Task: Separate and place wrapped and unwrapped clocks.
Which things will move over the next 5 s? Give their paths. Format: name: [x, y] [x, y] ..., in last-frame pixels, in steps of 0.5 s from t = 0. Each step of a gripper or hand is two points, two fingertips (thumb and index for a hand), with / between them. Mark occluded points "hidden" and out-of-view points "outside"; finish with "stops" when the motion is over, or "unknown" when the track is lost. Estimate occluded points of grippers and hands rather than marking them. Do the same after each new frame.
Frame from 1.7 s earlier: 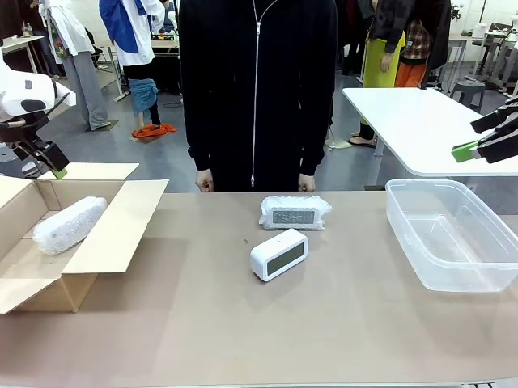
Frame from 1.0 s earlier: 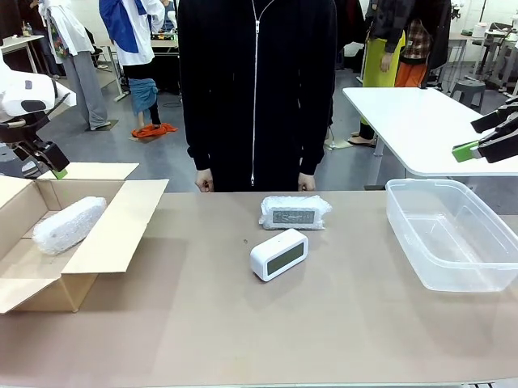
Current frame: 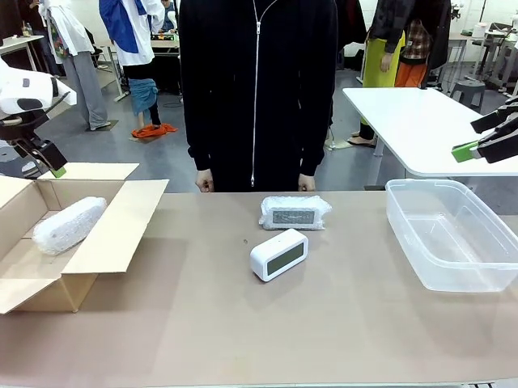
hand on the left: [212, 192]/[206, 190] [212, 192]/[206, 190] [212, 192]/[206, 190] [212, 192]/[206, 190] [213, 189]/[206, 189] [214, 185]/[206, 186] [230, 164]/[222, 168] [263, 140]/[262, 155] [263, 147]/[267, 169] [265, 148]/[269, 169] [268, 147]/[270, 169]
robot's left gripper: [61, 174]/[31, 156] [25, 167]/[12, 146] outside outside outside outside outside outside outside outside [8, 162]/[26, 140]

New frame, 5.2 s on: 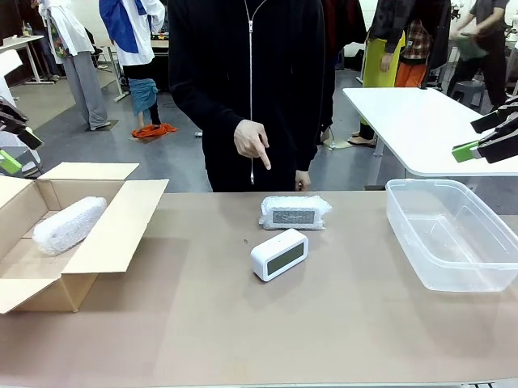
robot's left gripper: [19, 170]/[41, 148] [67, 170]/[88, 150] [115, 172]/[134, 152] [167, 173]/[181, 152] [223, 187]/[233, 165] [251, 217]/[261, 196] [265, 217]/[275, 196] [274, 214]/[286, 194] [274, 214]/[286, 194] [274, 214]/[286, 194] [288, 205]/[301, 184]

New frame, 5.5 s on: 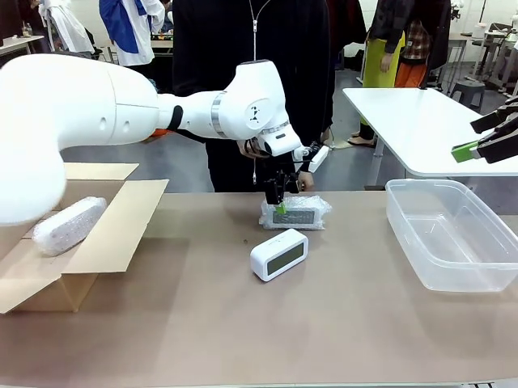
bubble-wrapped white digital clock: [295, 213] [295, 212] [295, 212] [295, 212] [295, 212] [295, 212] [296, 203] [298, 192] [290, 162] [272, 135] [268, 133]
hand on the left: [270, 151]/[271, 171] [270, 151]/[271, 171] [270, 151]/[271, 171] [270, 151]/[271, 171] [269, 151]/[271, 171] [269, 152]/[270, 171] [251, 146]/[248, 161] [229, 137]/[221, 147] [211, 176]/[204, 176] [210, 189]/[203, 190] [211, 191]/[205, 190]
robot's left gripper: [282, 212]/[295, 193] [288, 215]/[300, 196] [290, 215]/[302, 197] [289, 217]/[301, 199] [286, 223]/[297, 206] [289, 219]/[296, 209] [291, 213]/[293, 211] [292, 201]/[296, 194] [287, 166]/[289, 161] [268, 141]/[271, 136] [264, 142]/[269, 131]

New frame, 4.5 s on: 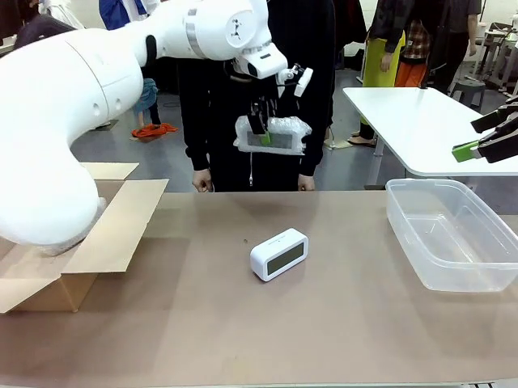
bubble-wrapped white digital clock: [272, 135] [268, 133] [270, 135] [270, 136] [260, 129] [247, 120] [229, 120] [204, 127] [188, 142] [185, 139] [149, 138]
robot's left gripper: [268, 141]/[271, 136] [264, 142]/[269, 131] [264, 142]/[269, 132] [264, 142]/[269, 132] [258, 140]/[263, 129] [241, 126]/[247, 115] [228, 121]/[233, 110] [194, 142]/[197, 129] [188, 150]/[192, 137] [191, 148]/[194, 135] [170, 151]/[175, 137]

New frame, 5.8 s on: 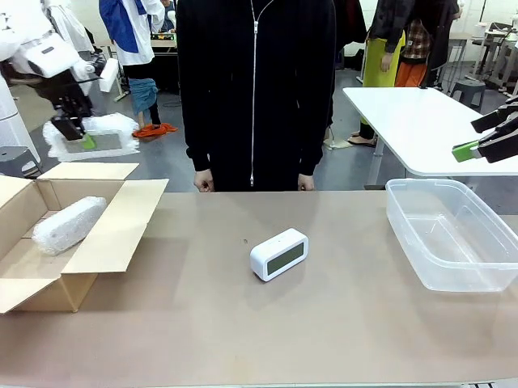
bubble-wrapped white digital clock: [91, 137] [70, 153] [74, 169] [72, 193] [68, 202] [65, 207] [61, 230] [58, 245] stops
robot's left gripper: [90, 147]/[95, 134] [73, 164]/[71, 150] [79, 176]/[73, 163] [78, 203]/[74, 190] [72, 211]/[66, 199] [71, 215]/[65, 203] [72, 217]/[62, 198] [72, 215]/[61, 194] [71, 197]/[57, 179] [64, 174]/[40, 161] [65, 172]/[39, 160]

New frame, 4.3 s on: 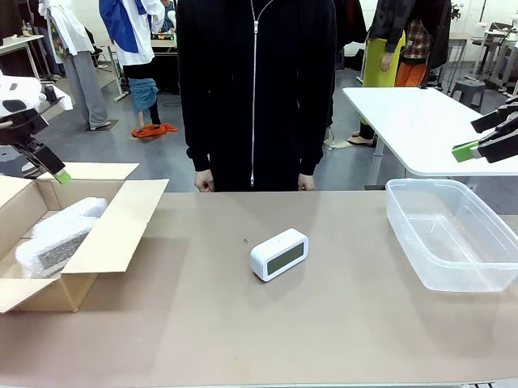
hand on the right: [299, 191]/[304, 190] [299, 191]/[303, 190] [299, 191]/[304, 190] [299, 191]/[304, 190] [299, 191]/[304, 190] [299, 191]/[304, 190] [299, 191]/[304, 190] [299, 191]/[304, 190] [299, 191]/[304, 190] [300, 177]/[305, 177] [303, 120]/[310, 127]
robot's left gripper: [66, 181]/[46, 166] [65, 172]/[39, 160] [65, 172]/[39, 160] [65, 172]/[39, 160] [65, 172]/[39, 159] [32, 169]/[22, 147] outside outside outside/[6, 128] stops

